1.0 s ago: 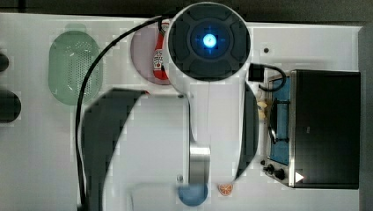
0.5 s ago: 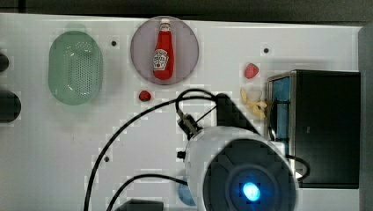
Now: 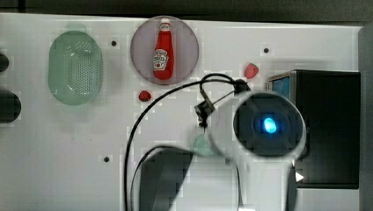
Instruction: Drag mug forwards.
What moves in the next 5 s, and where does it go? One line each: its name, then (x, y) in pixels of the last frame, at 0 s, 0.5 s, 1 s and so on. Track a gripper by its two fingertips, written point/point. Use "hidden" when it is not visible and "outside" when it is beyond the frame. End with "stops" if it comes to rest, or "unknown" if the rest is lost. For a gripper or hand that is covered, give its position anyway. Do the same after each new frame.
green mug: (206, 143) hidden hidden hidden hidden hidden hidden hidden hidden (221, 79) (221, 79)
gripper: (226, 149)/(206, 117) (219, 142)/(208, 116) (217, 144)/(215, 119) (217, 145)/(218, 123) (210, 140)/(211, 131) (211, 124)/(212, 116) (217, 107)/(218, 99) (220, 88)/(221, 80) (221, 69)/(222, 62) (218, 66)/(218, 58) (215, 72)/(215, 52)

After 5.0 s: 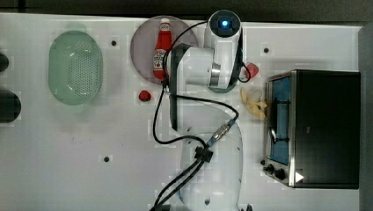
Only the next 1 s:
gripper: (215, 73)/(215, 52) (213, 76)/(210, 50) (199, 76)/(190, 47)

